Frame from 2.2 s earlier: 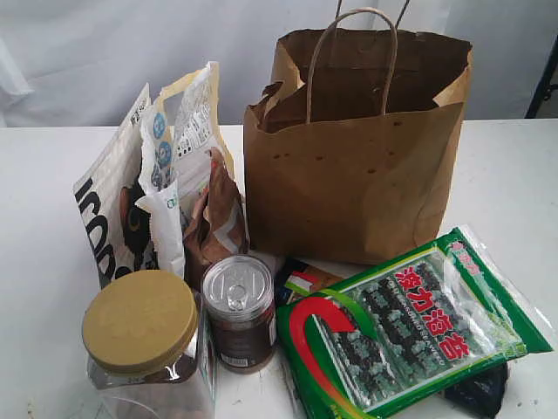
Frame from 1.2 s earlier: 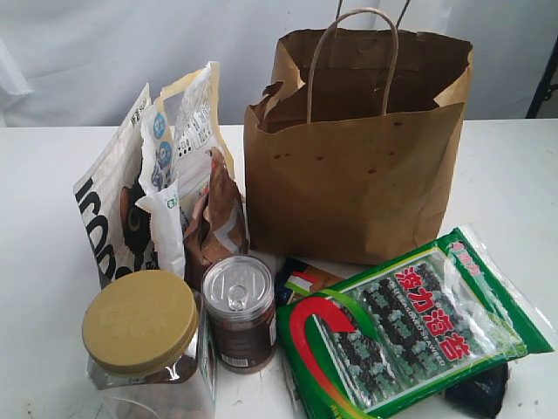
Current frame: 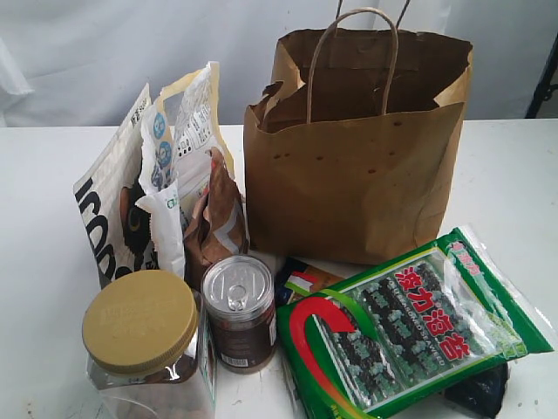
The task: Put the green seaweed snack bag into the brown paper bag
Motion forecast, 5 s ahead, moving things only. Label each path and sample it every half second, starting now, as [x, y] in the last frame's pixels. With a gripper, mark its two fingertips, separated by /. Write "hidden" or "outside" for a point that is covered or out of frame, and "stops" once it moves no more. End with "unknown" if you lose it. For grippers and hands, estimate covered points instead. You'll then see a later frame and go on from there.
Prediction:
green seaweed snack bag: [408, 330] [408, 330] [408, 330] [408, 330] [408, 330] [408, 330] [408, 330] [407, 330] [407, 334] [413, 331] [430, 311]
robot's right gripper: outside outside [514, 254]/[514, 254] [502, 285]/[502, 285] [509, 250]/[523, 263] [516, 238]/[552, 269] [488, 248]/[512, 272] [433, 271]/[454, 287] [430, 291]/[445, 300] [439, 299]/[440, 300] [453, 271]/[453, 272]

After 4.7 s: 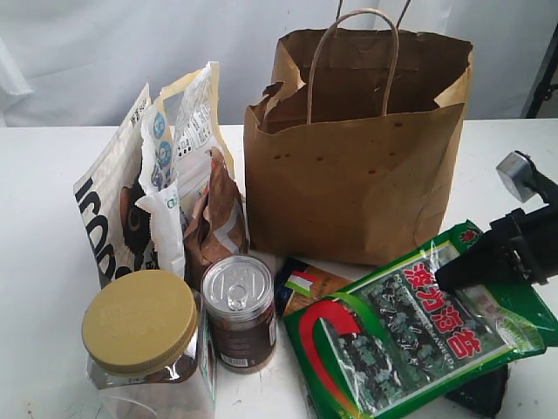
green seaweed snack bag: [418, 328] [438, 300] [466, 282] [523, 225] [556, 99] [549, 1] [471, 12] [416, 44] [396, 106] [363, 155] [333, 173]
robot's right gripper: [444, 288]/[445, 289] [461, 256]/[462, 257] [483, 235]/[484, 235] outside outside outside outside [413, 22]/[414, 21] [380, 58]/[381, 57] [366, 61]/[398, 34] outside

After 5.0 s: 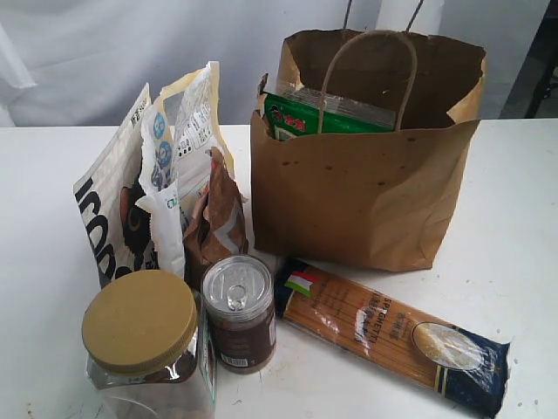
robot's right gripper: outside outside [503, 96]/[503, 96] [530, 128]/[530, 128] outside outside outside outside outside stops

